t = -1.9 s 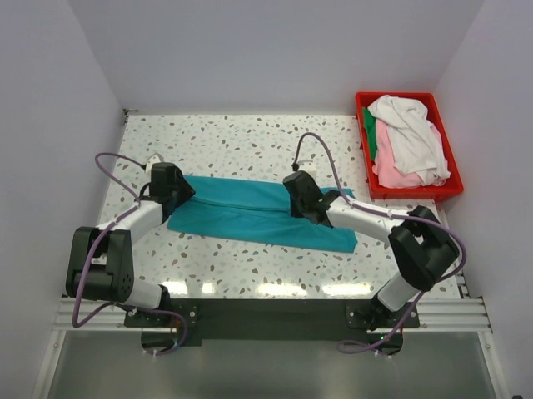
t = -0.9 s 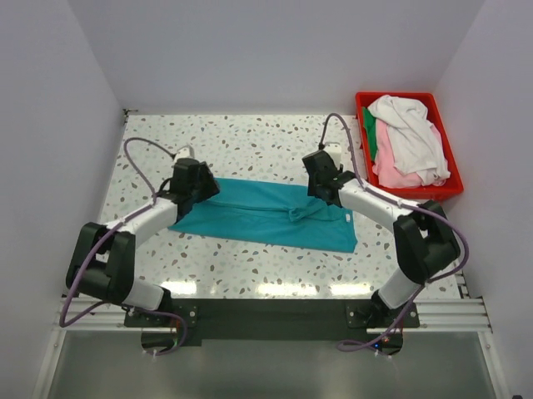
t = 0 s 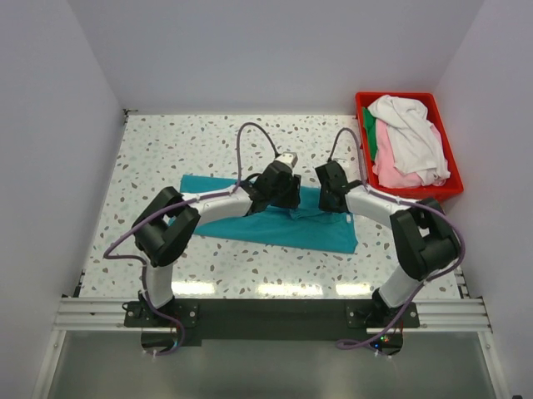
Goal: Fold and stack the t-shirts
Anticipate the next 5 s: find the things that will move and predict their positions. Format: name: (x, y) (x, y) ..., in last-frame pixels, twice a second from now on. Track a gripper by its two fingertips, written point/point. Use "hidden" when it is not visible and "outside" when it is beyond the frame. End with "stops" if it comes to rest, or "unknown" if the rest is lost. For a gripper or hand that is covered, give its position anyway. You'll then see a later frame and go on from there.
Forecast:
teal t-shirt: (265, 213) (265, 213) (265, 213) (265, 213) (265, 213) (264, 212) (263, 208) (263, 203) (263, 202) (263, 202) (273, 189)
robot's left gripper: (285, 198)/(299, 201) (287, 203)/(300, 206) (285, 205)/(297, 209) (281, 204)/(293, 208) (274, 204)/(287, 208) (240, 182)/(255, 183) (217, 209)/(229, 207) (242, 228)/(256, 221) (240, 206)/(256, 206) (232, 228)/(244, 230) (254, 223)/(268, 222)
robot's right gripper: (327, 206)/(327, 206) (328, 212)/(328, 212) (324, 221)/(332, 222) (322, 226)/(324, 226) (319, 236)/(322, 236) (314, 223)/(317, 223) (302, 210)/(314, 211) (284, 160)/(302, 160) (290, 163)/(310, 162) (295, 171)/(311, 171) (287, 149)/(308, 148)

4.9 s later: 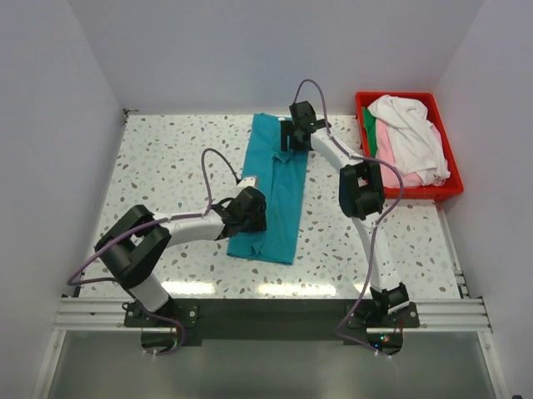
teal t-shirt: (273, 189) (273, 189) (273, 189) (273, 189) (273, 189) (273, 189) (273, 189) (273, 193) (273, 198) (273, 182) (274, 174)
robot's left gripper: (252, 224)/(265, 224) (259, 217)/(270, 218) (270, 243)/(274, 244) (270, 250)/(278, 251) (255, 235)/(266, 235) (225, 248)/(239, 246) (230, 249)/(240, 247) (240, 255)/(241, 255) (248, 260)/(248, 260) (253, 201)/(253, 201) (251, 180)/(251, 180)
robot's right gripper: (286, 149)/(306, 148) (298, 142)/(322, 143) (298, 197)/(319, 196) (297, 217)/(317, 218) (292, 248)/(310, 248) (289, 258)/(304, 259) (285, 256)/(295, 258) (295, 261)/(295, 261) (309, 268)/(309, 268) (297, 208)/(297, 208) (296, 179)/(296, 179)

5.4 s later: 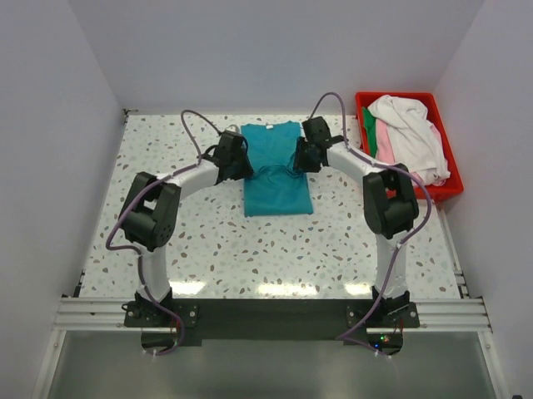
teal t-shirt: (275, 170) (275, 170) (275, 170) (274, 171) (273, 179) (272, 197) (272, 200) (272, 201) (277, 204) stops
robot's left gripper: (248, 173)/(253, 172) (238, 167)/(251, 163) (258, 170)/(260, 169) (255, 164)/(258, 164) (254, 172)/(257, 171) (248, 196)/(253, 195) (248, 175)/(254, 173) (248, 215)/(253, 214) (245, 215)/(253, 214) (260, 227)/(264, 227) (251, 245)/(256, 245)
robot's right gripper: (294, 168)/(303, 170) (293, 166)/(302, 167) (273, 169)/(280, 169) (285, 164)/(292, 164) (289, 175)/(296, 175) (295, 189)/(303, 190) (292, 176)/(300, 177) (294, 212)/(300, 213) (300, 220)/(308, 221) (291, 233)/(299, 233) (301, 248)/(309, 249)

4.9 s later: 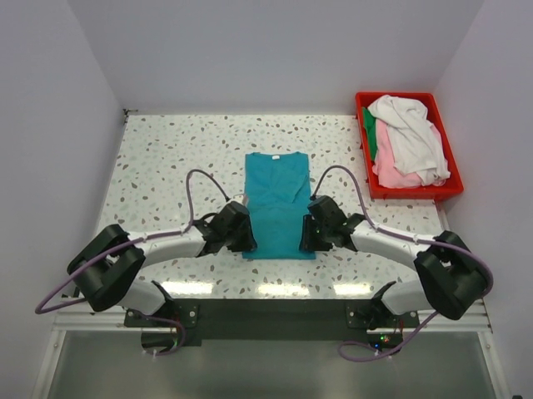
teal t-shirt: (277, 206) (277, 206) (277, 206) (276, 212) (277, 214) (277, 207) (277, 195) stops
robot's left gripper: (252, 245)/(256, 245) (237, 242)/(251, 241) (239, 254)/(251, 252) (248, 254)/(248, 254) (247, 253)/(247, 253) (246, 223)/(246, 223) (249, 178)/(250, 178) (235, 158)/(250, 151) (265, 192)/(268, 192) (260, 208)/(263, 208) (249, 199)/(260, 197)
robot's right gripper: (300, 248)/(308, 248) (306, 248)/(318, 249) (305, 256)/(316, 257) (309, 257)/(309, 257) (313, 262)/(313, 262) (309, 235)/(309, 235) (306, 181)/(306, 181) (300, 160)/(319, 165) (289, 192)/(297, 192) (291, 202)/(300, 203) (273, 190)/(282, 190)

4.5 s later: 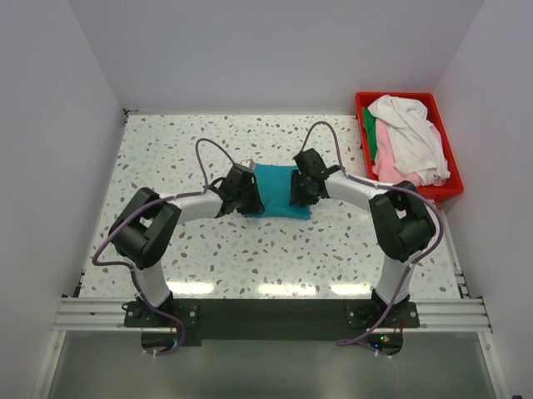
teal t-shirt: (278, 191) (277, 191) (277, 191) (279, 193) (249, 199) (193, 210) (146, 222) (131, 234) (128, 237) stops
robot's left gripper: (260, 208)/(263, 208) (247, 197)/(258, 195) (234, 197)/(253, 193) (244, 192)/(254, 190) (246, 195)/(246, 195) (163, 215)/(163, 215) (123, 246)/(123, 246) (114, 263)/(114, 263) (124, 271)/(121, 260) (93, 265)/(89, 234) (122, 227)/(136, 202)
robot's right gripper: (291, 202)/(300, 202) (272, 191)/(280, 191) (271, 203)/(279, 202) (270, 201)/(282, 201) (272, 183)/(285, 183) (279, 196)/(292, 196) (280, 196)/(293, 195) (281, 198)/(293, 198) (281, 198)/(293, 198) (279, 200)/(292, 200) (279, 203)/(292, 202)

